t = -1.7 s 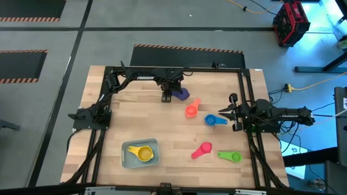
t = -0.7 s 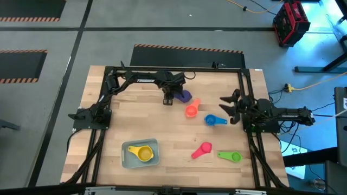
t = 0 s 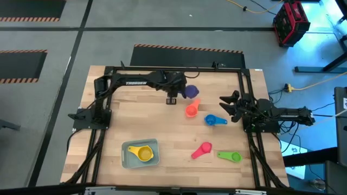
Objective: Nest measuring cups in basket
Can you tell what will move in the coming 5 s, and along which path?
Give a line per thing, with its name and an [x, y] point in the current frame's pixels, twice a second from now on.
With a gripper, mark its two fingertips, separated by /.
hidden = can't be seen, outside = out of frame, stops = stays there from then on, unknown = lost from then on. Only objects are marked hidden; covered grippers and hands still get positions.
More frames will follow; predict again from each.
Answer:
purple measuring cup: [189, 92] [196, 101] [201, 108] [202, 110] [202, 110] [202, 110] [202, 110] [203, 112] [204, 115] stops
robot's left gripper: [177, 89]/[177, 93] [184, 92]/[183, 96] [189, 101]/[189, 105] [190, 101]/[190, 105] [190, 101]/[190, 105] [190, 101]/[190, 105] [191, 100]/[190, 105] [191, 101]/[191, 106] [190, 104]/[190, 109] [188, 101]/[188, 105] [187, 98]/[188, 105]
robot's right gripper: [220, 103]/[220, 98] [221, 108]/[219, 102] [222, 110]/[219, 105] [220, 111]/[217, 106] [214, 113]/[211, 107] [210, 119]/[205, 112] [206, 118]/[203, 114] [206, 118]/[205, 118] [209, 123]/[208, 123] stops

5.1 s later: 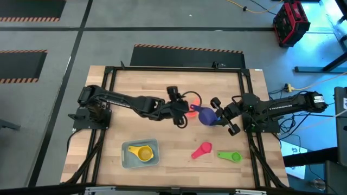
purple measuring cup: [205, 115] [202, 114] [197, 113] [192, 114] [187, 114] [182, 114] stops
robot's left gripper: [185, 96]/[187, 103] [175, 102]/[175, 111] [168, 100]/[169, 109] [173, 104]/[173, 113] [173, 103]/[175, 111] [171, 101]/[175, 105] [171, 107]/[176, 111] [173, 106]/[178, 109] [174, 106]/[177, 108] stops
robot's right gripper: [209, 124]/[209, 123] [205, 123]/[205, 122] [201, 123]/[201, 122] [193, 124]/[192, 123] [189, 122]/[189, 121] [187, 118]/[186, 118] [185, 116]/[184, 115] stops

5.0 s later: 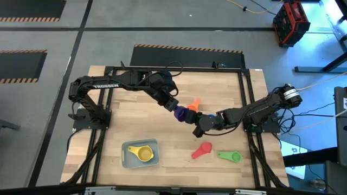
purple measuring cup: [180, 113] [179, 113] [177, 111] [165, 117] [148, 129] [144, 147] [147, 153] [148, 156] [147, 153] [142, 152] [141, 154]
robot's left gripper: [176, 108]/[176, 108] [176, 108]/[176, 108] [175, 108]/[175, 108] [164, 114]/[164, 114] [145, 128]/[145, 128] [141, 146]/[141, 146] [142, 152]/[142, 152] [141, 152]/[141, 152] [140, 149]/[140, 149] [136, 149]/[136, 149] [134, 150]/[135, 150]
robot's right gripper: [185, 116]/[183, 115] [184, 117]/[183, 117] [185, 118]/[182, 117] [193, 119]/[191, 115] [194, 114]/[192, 110] stops

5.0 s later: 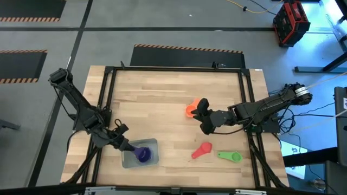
robot's left gripper: [134, 150]/[135, 150] [131, 149]/[134, 150] [126, 153]/[129, 154] [123, 148]/[124, 147] [136, 122]/[136, 123] [140, 108]/[141, 112] [142, 108]/[144, 112] [143, 110]/[145, 114] stops
robot's right gripper: [193, 117]/[191, 112] [193, 117]/[191, 112] [193, 117]/[191, 112] [193, 117]/[191, 112] [192, 113]/[192, 108] [197, 105]/[200, 100] [198, 107]/[201, 104] [198, 107]/[202, 105] [196, 109]/[200, 107] [194, 112]/[198, 110] [196, 111]/[197, 111]

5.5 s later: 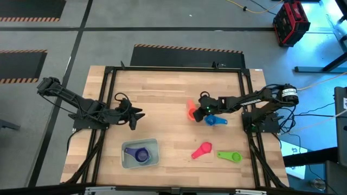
orange measuring cup: [192, 111] [188, 113] [184, 116] [181, 121] [182, 124] [183, 126] [182, 126] [181, 125] [181, 125] stops
robot's left gripper: [143, 110]/[145, 114] [143, 109]/[145, 113] [146, 110]/[149, 114] [152, 114]/[154, 117] [159, 117]/[161, 119] [165, 119]/[167, 120] [169, 118]/[171, 119] stops
robot's right gripper: [196, 111]/[196, 111] [192, 113]/[192, 113] [184, 113]/[184, 113] [182, 117]/[182, 117] [183, 120]/[183, 120] [183, 121]/[183, 120] [183, 121]/[183, 120] [181, 121]/[181, 120] stops

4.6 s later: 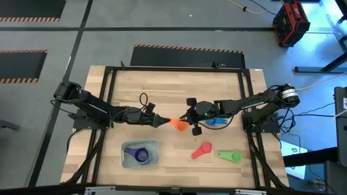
orange measuring cup: [179, 124] [179, 123] [179, 127] [180, 130] [166, 142] [151, 154] [143, 157] stops
robot's left gripper: [170, 120]/[170, 120] [170, 120]/[170, 120] [170, 120]/[170, 120] [169, 125]/[169, 125] [155, 132]/[155, 132] [141, 148]/[141, 148] [136, 150]/[136, 150] [134, 151]/[135, 151] [132, 152]/[134, 153] [127, 157]/[130, 158] [123, 160]/[126, 161]
robot's right gripper: [180, 121]/[180, 119] [180, 123]/[179, 117] [183, 123]/[181, 114] [196, 117]/[195, 108] stops

